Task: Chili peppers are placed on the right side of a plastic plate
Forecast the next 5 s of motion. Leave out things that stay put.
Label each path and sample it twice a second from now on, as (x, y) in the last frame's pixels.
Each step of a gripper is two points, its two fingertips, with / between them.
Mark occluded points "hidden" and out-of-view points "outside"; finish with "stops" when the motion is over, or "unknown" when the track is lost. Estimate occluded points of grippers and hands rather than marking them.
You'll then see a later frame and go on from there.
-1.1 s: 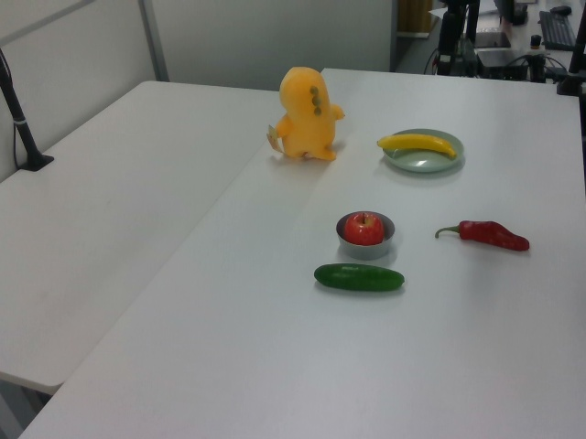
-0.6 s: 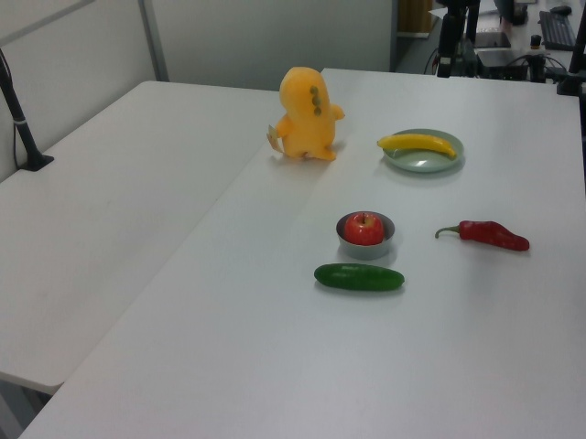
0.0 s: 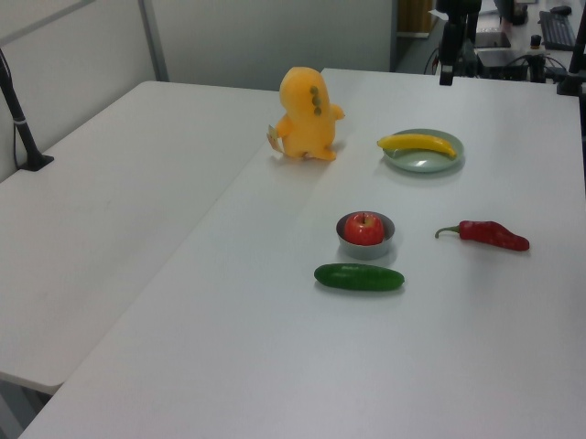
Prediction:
red chili pepper: (486, 235) (486, 235) (486, 235) (486, 235) (486, 235) (486, 235) (486, 234) (483, 225) (465, 175) (453, 100) (434, 75)
gripper: (451, 73)/(447, 86) (480, 116)/(487, 131) (502, 167)/(512, 184) (500, 203)/(507, 223) (487, 214)/(491, 235) (484, 219)/(487, 235) (486, 225)/(488, 238) (485, 226)/(486, 235) (467, 178)/(468, 186) (455, 97)/(454, 102) (437, 73)/(435, 77)

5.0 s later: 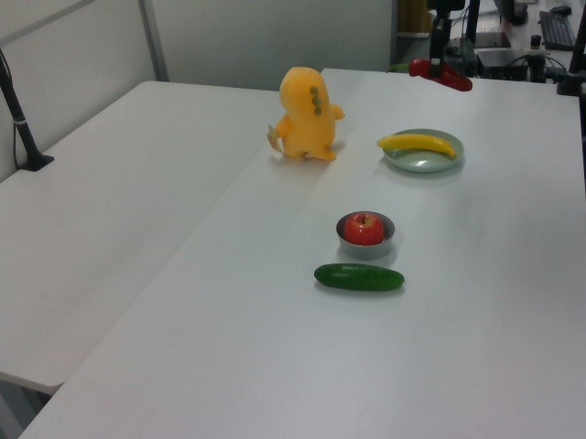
red chili pepper: (433, 74) (418, 84) (430, 96) (432, 108) (431, 119) (430, 123) stops
gripper: (436, 73)/(434, 77) (420, 82)/(419, 87) (429, 95)/(430, 100) (432, 108)/(433, 114) (431, 115)/(432, 122) (430, 107)/(432, 123) (429, 85)/(427, 100) (457, 35)/(446, 42) outside (477, 19)/(455, 25) (459, 51)/(449, 63)

